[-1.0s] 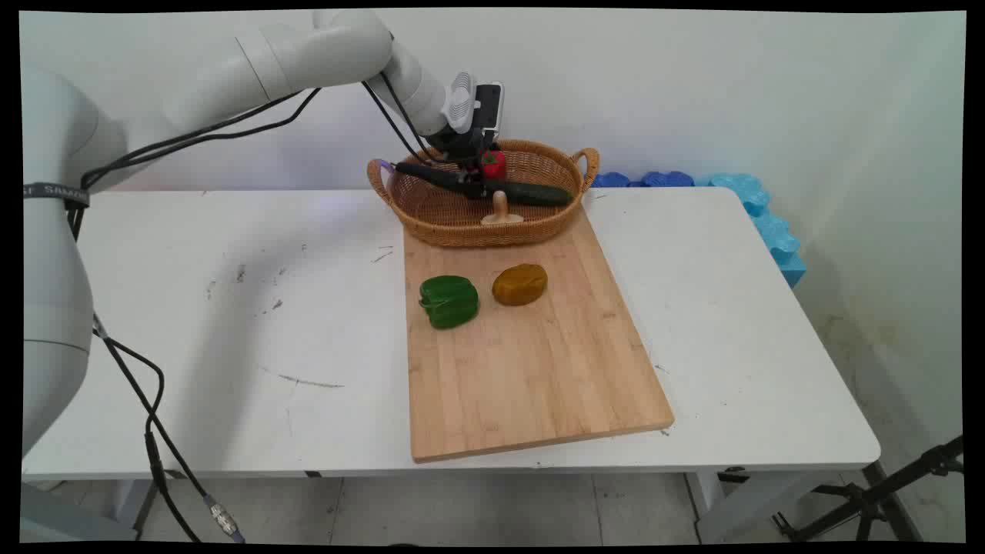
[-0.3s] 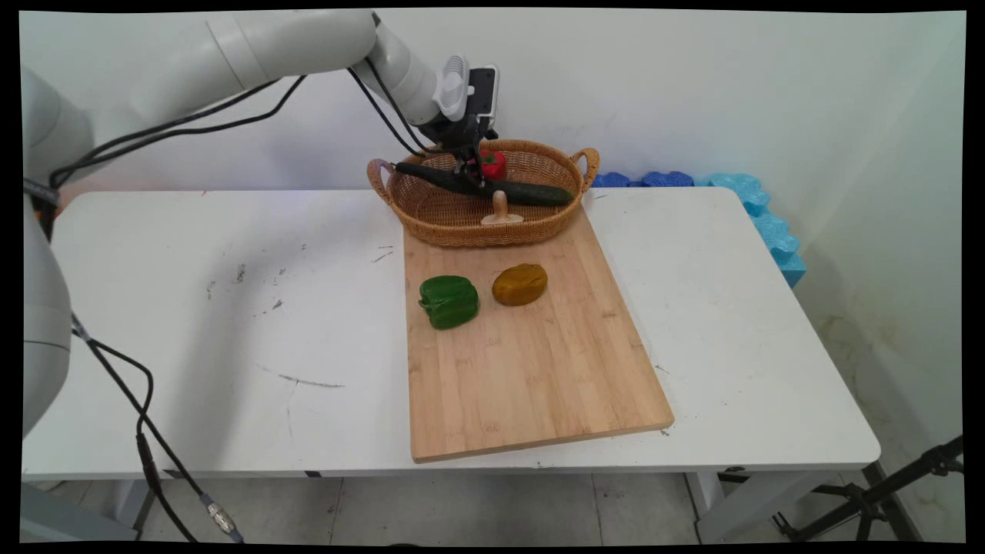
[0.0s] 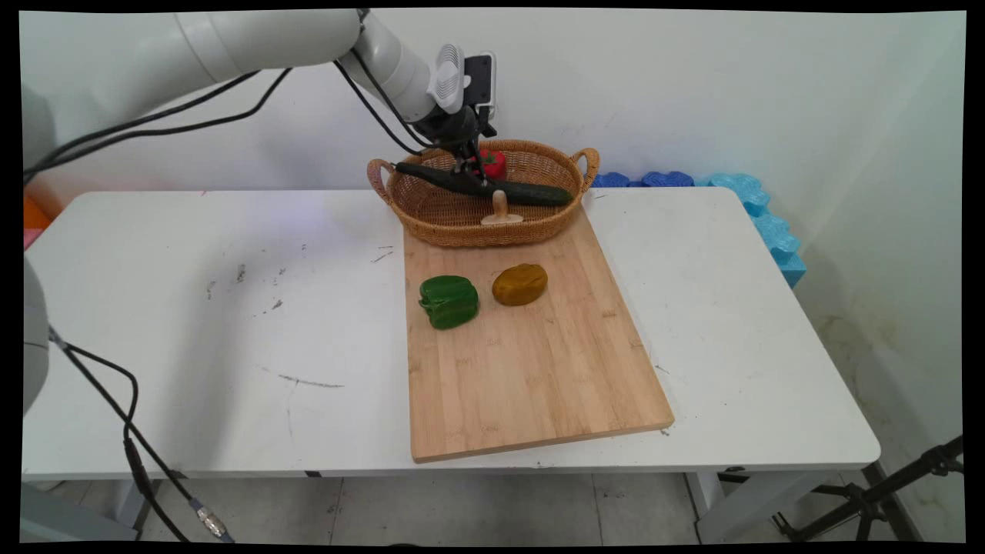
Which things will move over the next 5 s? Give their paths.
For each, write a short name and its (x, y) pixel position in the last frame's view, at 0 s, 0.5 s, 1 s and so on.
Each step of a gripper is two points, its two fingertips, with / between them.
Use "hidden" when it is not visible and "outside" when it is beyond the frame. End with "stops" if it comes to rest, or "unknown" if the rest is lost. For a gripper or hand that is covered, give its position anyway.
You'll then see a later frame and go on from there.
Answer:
yellow-brown potato: (520, 285) (520, 285) (520, 285) (520, 285) (520, 285) (520, 285) (525, 283) (530, 279) (540, 238) (546, 190) (539, 177)
black robot gripper: (479, 185)/(492, 160) (485, 214)/(499, 203) (494, 254)/(509, 243) (502, 273)/(518, 262) (511, 293)/(526, 281) (519, 310)/(534, 298) (526, 303)/(535, 289) (533, 294)/(536, 277) (539, 253)/(544, 235) (540, 205)/(544, 187) (533, 191)/(539, 174)

